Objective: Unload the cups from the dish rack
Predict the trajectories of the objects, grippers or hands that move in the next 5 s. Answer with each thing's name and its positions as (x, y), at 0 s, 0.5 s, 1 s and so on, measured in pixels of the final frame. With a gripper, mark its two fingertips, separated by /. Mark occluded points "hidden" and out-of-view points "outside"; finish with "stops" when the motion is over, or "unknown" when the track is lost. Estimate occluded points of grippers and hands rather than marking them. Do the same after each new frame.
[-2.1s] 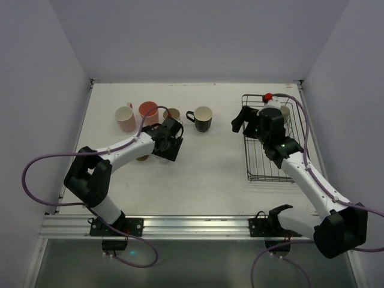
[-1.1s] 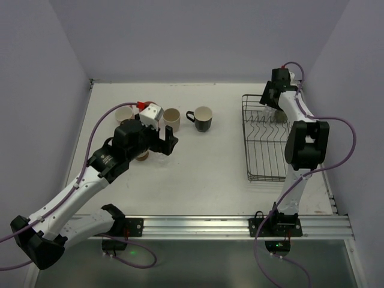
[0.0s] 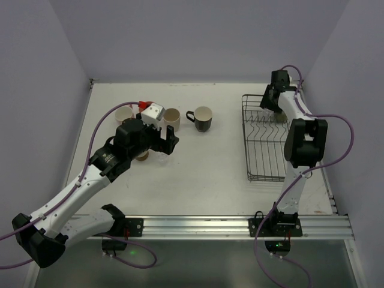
clear glass cup: (269, 113) (252, 112) (222, 124) (195, 135) (172, 134) (161, 151) hidden hidden hidden hidden hidden
robot's left gripper: (159, 130)/(178, 139) (168, 133)/(185, 141) (189, 134)/(199, 140) (197, 137)/(198, 138) (175, 136)/(175, 136) (162, 152)/(162, 152) (163, 155)/(164, 155) (157, 151)/(170, 157) (150, 128)/(171, 135) (154, 138)/(173, 148) (155, 138)/(174, 148)
robot's right gripper: (265, 107)/(274, 110) (266, 97)/(275, 101) (215, 127)/(219, 128) (199, 131)/(201, 132) (201, 137)/(208, 136) (212, 142)/(226, 142) (212, 143)/(227, 143) (221, 137)/(237, 140) (273, 111)/(285, 119) (276, 110)/(288, 114) (273, 113)/(289, 113)

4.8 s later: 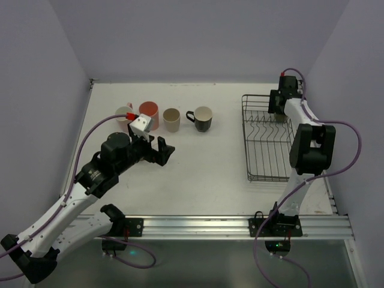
small gray-beige mug: (281, 114) (280, 114) (275, 116) (274, 115) (272, 106) (245, 114) (213, 133) (203, 137) (191, 143) (185, 153) (185, 157)
robot's left gripper: (155, 138)/(174, 148) (155, 138)/(174, 148) (156, 138)/(175, 148) (156, 138)/(175, 147) (158, 138)/(177, 147) (182, 136)/(193, 143) (200, 139)/(206, 143) (206, 143)/(206, 143) (192, 148)/(192, 148) (191, 161)/(191, 161) (184, 159)/(191, 163)
robot's right gripper: (275, 111)/(290, 113) (271, 114)/(289, 113) (269, 112)/(286, 111) (268, 112)/(281, 111) (274, 99)/(288, 100) (246, 109)/(258, 113) (210, 132)/(214, 133) (201, 135)/(203, 136) (208, 138)/(215, 138) (225, 143)/(239, 143) (228, 145)/(243, 146)

